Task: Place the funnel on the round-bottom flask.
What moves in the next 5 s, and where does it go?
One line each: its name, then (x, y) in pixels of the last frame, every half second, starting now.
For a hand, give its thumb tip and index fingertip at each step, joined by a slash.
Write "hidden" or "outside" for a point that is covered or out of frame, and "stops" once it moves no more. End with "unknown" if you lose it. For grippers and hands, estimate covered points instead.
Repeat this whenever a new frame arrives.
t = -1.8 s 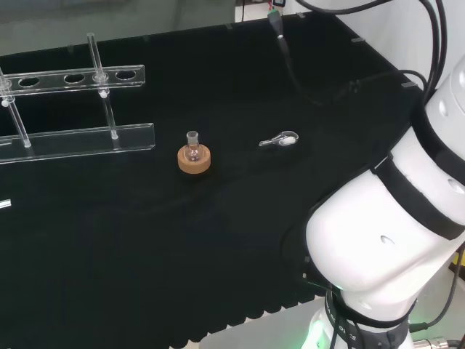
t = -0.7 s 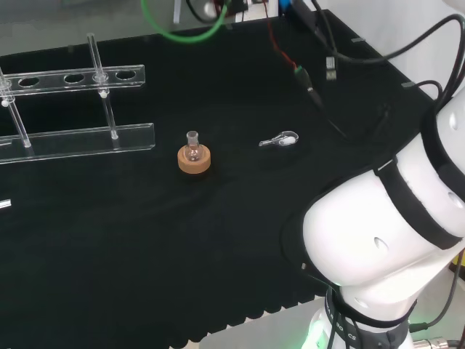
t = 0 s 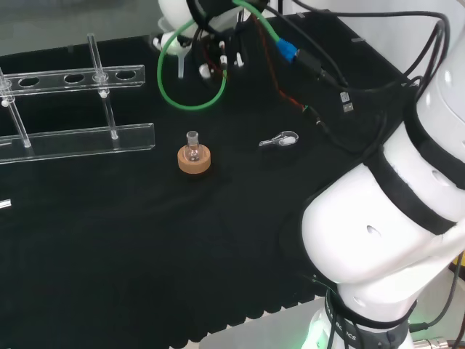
translucent plastic funnel: (177, 44) (175, 65) (173, 81) (182, 89) (191, 98) (196, 104) (185, 103) (184, 105) (184, 108) (187, 113) (189, 116)
white and black robot hand: (147, 40)/(169, 25) (147, 63)/(167, 48) (145, 79)/(166, 65) (155, 88)/(175, 75) (165, 96)/(185, 84) (170, 102)/(191, 91) (161, 102)/(181, 90) (158, 105)/(180, 93) (157, 108)/(179, 95) (161, 113)/(182, 100) (165, 117)/(185, 104)

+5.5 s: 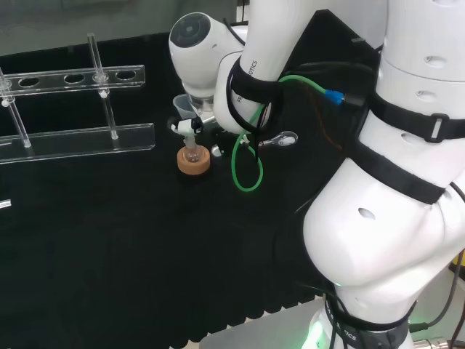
translucent plastic funnel: (191, 118) (191, 115) (190, 121) (190, 125) (191, 128) (191, 130) (187, 127) (182, 128) (176, 134) stops
small round-bottom glass flask: (192, 150) (192, 149) (192, 150) (192, 152) (192, 153) (192, 154) (182, 156) (176, 158) stops
cork ring stand: (193, 160) (193, 160) (194, 160) (194, 161) (193, 162) (193, 164) (183, 167) (177, 168) stops
white and black robot hand: (169, 122)/(187, 108) (170, 117)/(186, 105) (168, 123)/(185, 110) (168, 129)/(185, 115) (169, 135)/(186, 119) (169, 139)/(186, 122) (161, 135)/(183, 119) (157, 136)/(179, 120) (157, 144)/(175, 126) (152, 143)/(170, 119) (145, 131)/(167, 91)

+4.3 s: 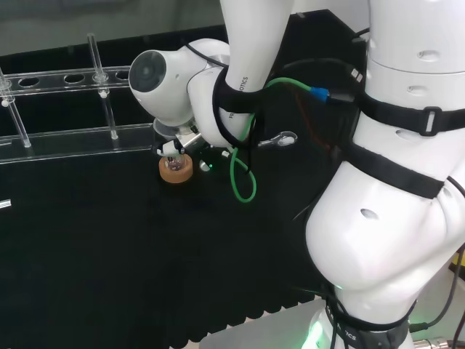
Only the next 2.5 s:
white and black robot hand: (155, 148)/(171, 129) (148, 136)/(168, 102) (141, 124)/(165, 75) (163, 99)/(186, 49) (205, 66)/(224, 25) outside

